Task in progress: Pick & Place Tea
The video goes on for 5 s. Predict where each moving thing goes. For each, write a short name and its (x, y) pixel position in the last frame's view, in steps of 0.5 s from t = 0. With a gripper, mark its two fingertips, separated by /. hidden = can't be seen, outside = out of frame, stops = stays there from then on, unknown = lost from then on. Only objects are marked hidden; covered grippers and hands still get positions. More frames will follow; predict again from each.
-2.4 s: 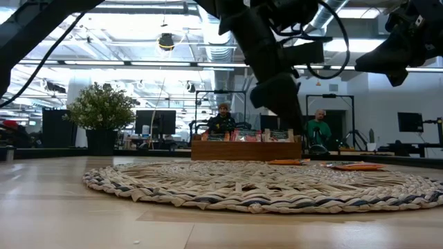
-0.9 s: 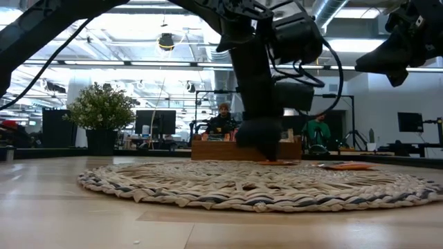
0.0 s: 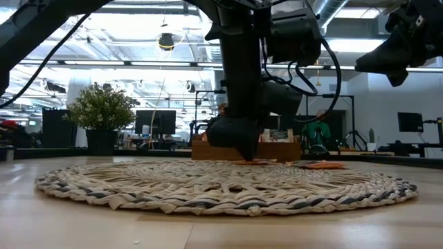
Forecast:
robot's left gripper: (252, 155)/(249, 162) (257, 94)/(257, 96) (211, 61)/(213, 57) (204, 36)/(207, 32) (187, 30)/(190, 27) (175, 34)/(177, 31) (172, 35)/(175, 31) (152, 57)/(155, 53) (153, 81)/(155, 77) (148, 90)/(150, 87) (148, 90)/(150, 87)
robot's right gripper: (356, 65)/(355, 70) (355, 60)/(354, 65) (350, 65)/(348, 71) (324, 57)/(323, 60) (296, 66)/(295, 70) (256, 90)/(257, 92) (252, 101)/(254, 103) (254, 111)/(258, 115) (258, 118)/(270, 125) (266, 152)/(279, 156) (266, 166)/(279, 168)

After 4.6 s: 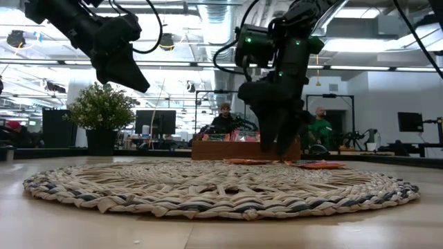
orange tea packet: (247, 162) (249, 161) (251, 161) (254, 160) (250, 150) (240, 133) (221, 101) (205, 75) stops
round woven placemat: (224, 187) (222, 187) (220, 188) (218, 191) stops
robot's left gripper: (148, 90)/(150, 87) (148, 90)/(150, 87) (148, 90)/(149, 87) (148, 90)/(149, 87) (151, 87)/(153, 83) (152, 85)/(153, 81) (173, 53)/(173, 46) (178, 46)/(180, 36) (198, 49)/(201, 39) (207, 53)/(210, 44) (211, 52)/(211, 52)
robot's right gripper: (265, 152)/(278, 156) (267, 169)/(279, 171) (272, 170)/(277, 171) (279, 165)/(280, 165) (279, 158)/(279, 158) (264, 126)/(264, 126) (241, 91)/(241, 91) (225, 64)/(225, 64) stops

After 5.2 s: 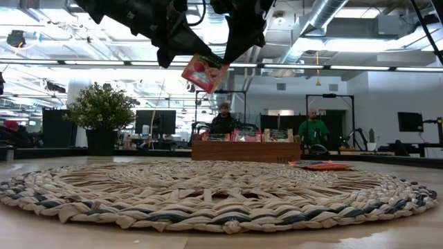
orange tea packet: (206, 71) (206, 70) (209, 67) (217, 71) (225, 95) (220, 113) (217, 124) (217, 124) (217, 131) stops
robot's left gripper: (211, 52)/(211, 52) (211, 53)/(211, 53) (211, 53)/(211, 53) (218, 44)/(218, 44) (224, 79)/(224, 79) (220, 105)/(220, 105) (217, 110)/(217, 110) (218, 109)/(218, 109) (219, 119)/(219, 119) (215, 125)/(215, 125) (216, 122)/(216, 122)
robot's right gripper: (227, 63)/(227, 63) (227, 63)/(227, 63) (260, 60)/(261, 63) (288, 57)/(288, 59) (316, 56)/(317, 62) (321, 49)/(322, 57) (321, 55)/(321, 62) (334, 37)/(334, 46) (336, 35)/(335, 45) stops

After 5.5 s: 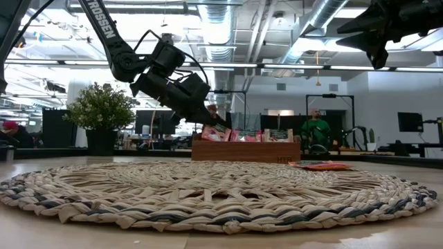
robot's left gripper: (216, 123)/(216, 123) (216, 124)/(216, 124) (215, 124)/(215, 124) (214, 124)/(217, 123) (219, 92)/(224, 85) (221, 49)/(217, 30) (194, 95)/(199, 80) (186, 92)/(192, 77) (176, 98)/(182, 87) (164, 87)/(167, 73) (159, 92)/(161, 79)
robot's right gripper: (336, 34)/(335, 44) (336, 34)/(335, 44) (336, 34)/(335, 44) (336, 34)/(335, 44) (336, 34)/(335, 44) (336, 35)/(335, 45) (343, 53)/(338, 62) (341, 97)/(336, 101) (325, 124)/(316, 129) (324, 155)/(314, 156) (319, 169)/(313, 168)

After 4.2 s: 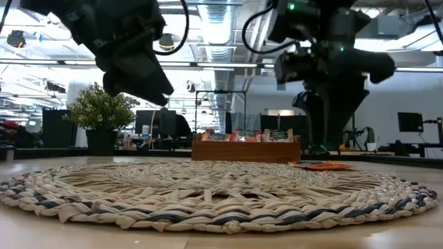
orange tea packet: (321, 166) (321, 166) (327, 164) (324, 161) (299, 128) (244, 54) (237, 43) (231, 31) (224, 20) (223, 20) (219, 21)
robot's left gripper: (169, 102)/(174, 92) (159, 90)/(162, 77) (158, 93)/(160, 81) (158, 92)/(160, 81) (167, 80)/(170, 65) (198, 11)/outside (212, 14)/outside (213, 13)/outside (218, 24)/(221, 3) (228, 5)/outside (226, 13)/outside
robot's right gripper: (328, 141)/(316, 144) (317, 156)/(310, 157) (321, 175)/(315, 174) (319, 174)/(317, 174) (301, 124)/(301, 124) (253, 42)/(253, 42) (240, 11)/(240, 11) (239, 9)/(239, 9) (233, 0)/(233, 0) (236, 9)/(236, 9) (236, 15)/(236, 15)

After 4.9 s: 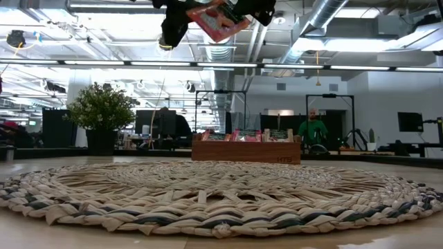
orange tea packet: (219, 21) (218, 23) (218, 22) (218, 22) (218, 28) (219, 47) (222, 80) (225, 113) (220, 128) (217, 132) (218, 132)
robot's left gripper: (226, 11)/outside (229, 12)/outside (228, 13)/outside (229, 3)/(229, 3) (230, 8)/(230, 8) (224, 32)/(224, 32) (205, 52)/(205, 52) (225, 99)/(225, 99) (218, 112)/(218, 112) (215, 118)/(215, 118) (217, 116)/(217, 116)
robot's right gripper: (236, 15)/(236, 15) (236, 14)/(236, 14) (236, 15)/(236, 15) (236, 15)/(236, 15) (245, 20)/(244, 24) (284, 42)/(281, 50) (311, 30)/(309, 36) (325, 11)/(322, 19) (328, 17)/(325, 24) stops

